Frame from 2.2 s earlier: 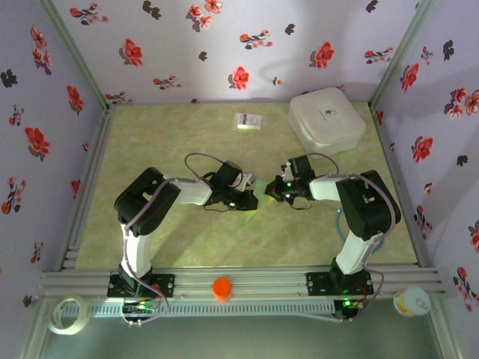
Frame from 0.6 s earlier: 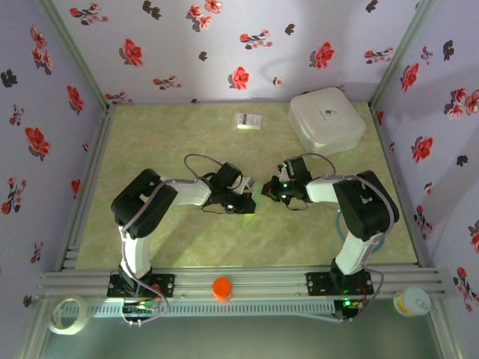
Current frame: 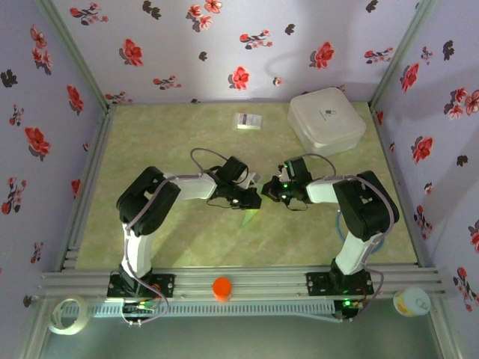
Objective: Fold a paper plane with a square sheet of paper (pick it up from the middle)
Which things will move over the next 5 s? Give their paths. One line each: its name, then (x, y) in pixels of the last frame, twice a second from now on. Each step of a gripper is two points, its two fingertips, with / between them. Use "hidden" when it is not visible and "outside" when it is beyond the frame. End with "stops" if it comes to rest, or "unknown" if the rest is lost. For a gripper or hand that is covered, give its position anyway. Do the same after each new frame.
green folded paper: (258, 200) (258, 200) (258, 200) (258, 200) (258, 200) (258, 200) (258, 200) (259, 202) (255, 203) (240, 199) (228, 200)
robot's left gripper: (260, 208)/(261, 208) (250, 220)/(251, 220) (241, 232)/(241, 232) (234, 221)/(234, 221) (241, 205)/(245, 204) (246, 208)/(249, 207) (250, 210)/(253, 209) (252, 212)/(256, 211) (253, 212)/(254, 212) (238, 205)/(238, 205) (222, 206)/(223, 206)
robot's right gripper: (263, 193)/(263, 193) (262, 193)/(263, 193) (262, 194)/(262, 194) (262, 189)/(265, 191) (270, 201)/(275, 205) (265, 204)/(269, 207) (262, 209)/(264, 211) stops

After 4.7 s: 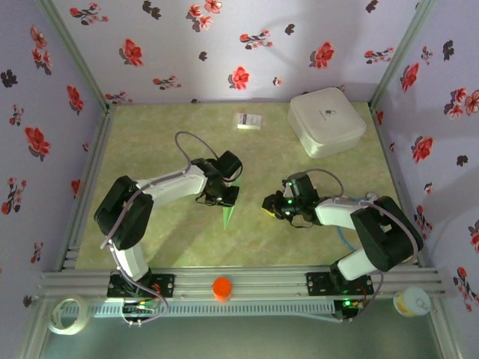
green folded paper: (231, 197) (226, 203) (225, 205) (226, 205) (227, 206) (227, 205) (228, 205) (230, 204) stops
robot's left gripper: (229, 204)/(229, 204) (221, 207)/(223, 208) (220, 208)/(224, 209) (221, 210)/(225, 211) (222, 211)/(227, 213) (220, 211)/(228, 213) (219, 211)/(229, 213) (222, 209)/(234, 211) (222, 207)/(236, 210) (222, 205)/(239, 207) (218, 192)/(237, 194)
robot's right gripper: (262, 207)/(265, 209) (262, 206)/(265, 209) (262, 206)/(265, 209) (261, 206)/(265, 209) (261, 206)/(264, 209) (263, 203)/(267, 205) (264, 202)/(268, 205) (265, 202)/(269, 205) (265, 200)/(269, 203) (268, 198)/(272, 201) (275, 190)/(280, 193)

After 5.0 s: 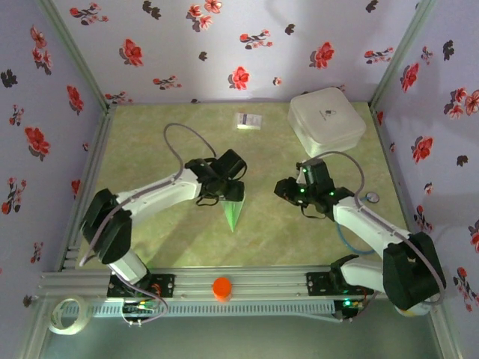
robot's left gripper: (218, 192)/(237, 193) (219, 201)/(238, 200) (225, 206)/(239, 206) (230, 206)/(236, 206) (232, 206)/(239, 206) (234, 206)/(240, 207) (231, 205)/(241, 208) (230, 206)/(242, 209) (227, 206)/(242, 209) (226, 206)/(242, 208) (228, 203)/(247, 205)

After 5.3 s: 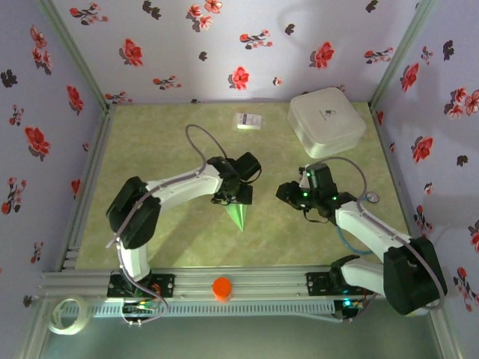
robot's left gripper: (226, 198)/(245, 199) (206, 195)/(214, 193) (220, 196)/(222, 195) (227, 193)/(228, 193) (227, 193)/(227, 193) (224, 194)/(225, 194) (223, 193)/(225, 192) (216, 187)/(219, 186) (138, 178)/(165, 170) (123, 179)/(150, 174) (128, 172)/(153, 168)
robot's right gripper: (277, 193)/(282, 197) (248, 187)/(249, 187) (241, 191)/(241, 191) (244, 192)/(245, 192) (251, 193)/(251, 194) (251, 193)/(251, 194) (249, 189)/(250, 190) (251, 182)/(254, 184) (319, 161)/(343, 168) (322, 166)/(345, 170) (324, 165)/(349, 171)

